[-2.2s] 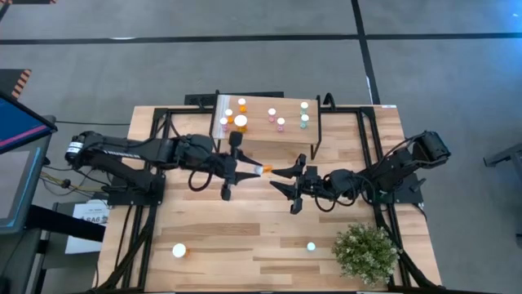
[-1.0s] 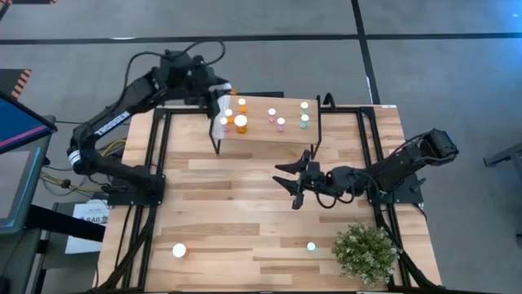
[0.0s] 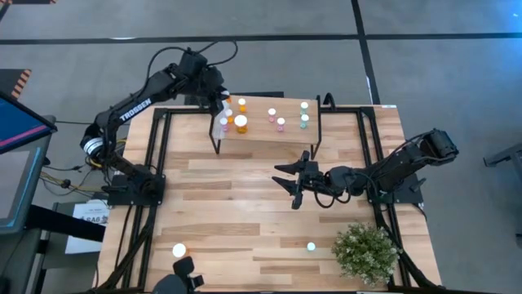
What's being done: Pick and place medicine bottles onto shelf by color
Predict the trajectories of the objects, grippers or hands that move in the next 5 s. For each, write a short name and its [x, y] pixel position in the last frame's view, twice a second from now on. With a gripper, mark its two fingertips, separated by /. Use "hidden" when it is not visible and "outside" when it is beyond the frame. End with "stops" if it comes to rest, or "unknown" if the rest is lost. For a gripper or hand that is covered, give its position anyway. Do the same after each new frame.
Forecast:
robot's left gripper: [226, 91]/[228, 96] [225, 92]/[227, 98] [225, 98]/[227, 103] [225, 98]/[227, 103] [225, 97]/[228, 103] [226, 93]/[230, 103] [216, 87]/[220, 98] [211, 113]/[213, 124] [218, 128]/[219, 139] [225, 135]/[226, 146] [226, 136]/[227, 147]
robot's right gripper: [272, 177]/[274, 167] [272, 177]/[274, 167] [272, 178]/[274, 167] [272, 177]/[274, 166] [272, 177]/[274, 166] [272, 177]/[274, 166] [272, 179]/[274, 168] [270, 185]/[272, 172] [284, 206]/[284, 193] [294, 210]/[295, 198] [299, 206]/[300, 194]

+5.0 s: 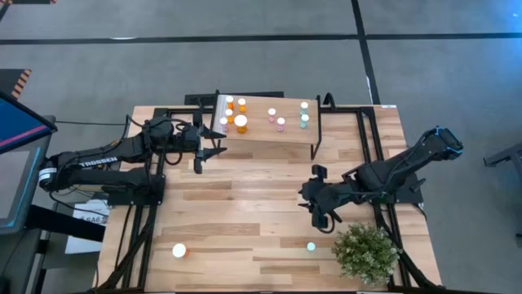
robot's left gripper: [226, 136]/[227, 147] [226, 133]/[227, 144] [227, 139]/[227, 150] [221, 151]/[221, 162] [218, 156]/[217, 167] [218, 160]/[217, 171] stops
robot's right gripper: [299, 206]/[300, 194] [311, 216]/[311, 204] [316, 224]/[315, 212] [317, 245]/[315, 233] [311, 251]/[308, 239] [312, 254]/[309, 239] [312, 254]/[308, 240] [312, 254]/[309, 240] stops

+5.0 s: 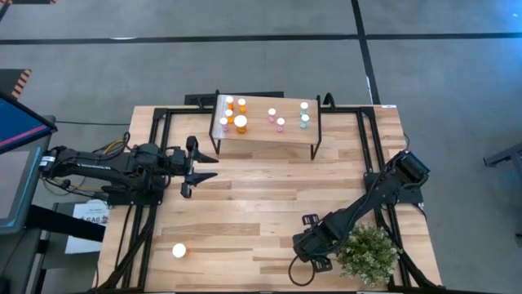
small gray bottle with white cap: hidden hidden hidden [281, 149] [285, 117] hidden hidden hidden hidden [290, 115] [290, 115]
robot's right gripper: [311, 253]/[310, 244] [305, 250]/[303, 242] [291, 229]/[289, 221] [285, 190]/[283, 183] [282, 123]/[284, 117] [286, 104]/[290, 99] [287, 115]/[290, 110] [287, 116]/[291, 110] [288, 116]/[292, 109] [290, 113]/[294, 106] [294, 99]/[298, 91]

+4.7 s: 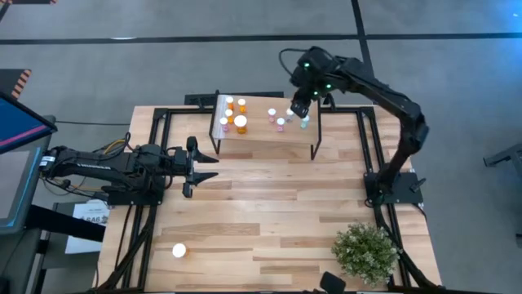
robot's left gripper: [219, 162]/[218, 173] [219, 163]/[218, 174] [218, 168]/[217, 178] [219, 195]/[215, 206] [213, 237]/[205, 247] [213, 210]/[208, 222] [218, 190]/[218, 201] [211, 199]/[213, 205] [200, 232]/[202, 239] [176, 247]/[184, 261] [173, 241]/[182, 257]
robot's right gripper: [292, 104]/[296, 97] [295, 106]/[299, 98] [295, 141]/[296, 131] [286, 196]/[284, 185] [263, 230]/[260, 219] [256, 228]/[253, 217] [266, 196]/[265, 188] [269, 197]/[268, 189] [273, 207]/[271, 199] [273, 211]/[271, 203] [271, 211]/[269, 203]

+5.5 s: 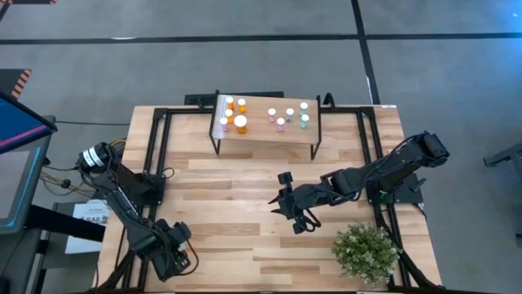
large orange bottle with white cap: [181, 251] hidden hidden [234, 195] [241, 197] [241, 194] [240, 195] [240, 195] [241, 195] [245, 191] [250, 186]
robot's left gripper: [176, 242]/[184, 255] [191, 233]/[196, 243] [219, 200]/[223, 209] [235, 192]/[237, 201] [240, 191]/[243, 202] [241, 183]/[245, 197] [239, 184]/[242, 198] [240, 185]/[244, 199] [240, 186]/[245, 199] [243, 186]/[246, 195] [250, 182]/[253, 191]
robot's right gripper: [271, 211]/[269, 203] [272, 211]/[270, 203] [274, 199]/[272, 190] [280, 196]/[279, 188] [279, 197]/[278, 190] stops

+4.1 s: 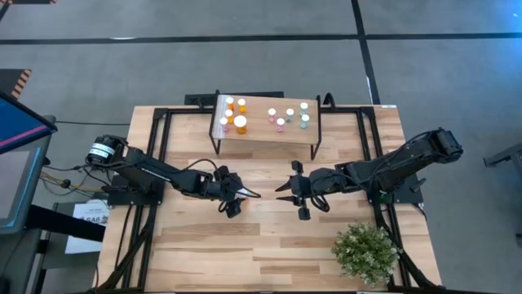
large orange bottle with white cap: [241, 195] [246, 190] [251, 185] [259, 154] [257, 131] [256, 125] stops
robot's left gripper: [241, 185]/[245, 198] [244, 186]/[247, 194] [252, 178]/[255, 187] [258, 146]/[263, 155] [256, 126]/[262, 135] [255, 119]/[261, 127] [260, 118]/[265, 126] [258, 121]/[263, 130] [257, 120]/[262, 128] stops

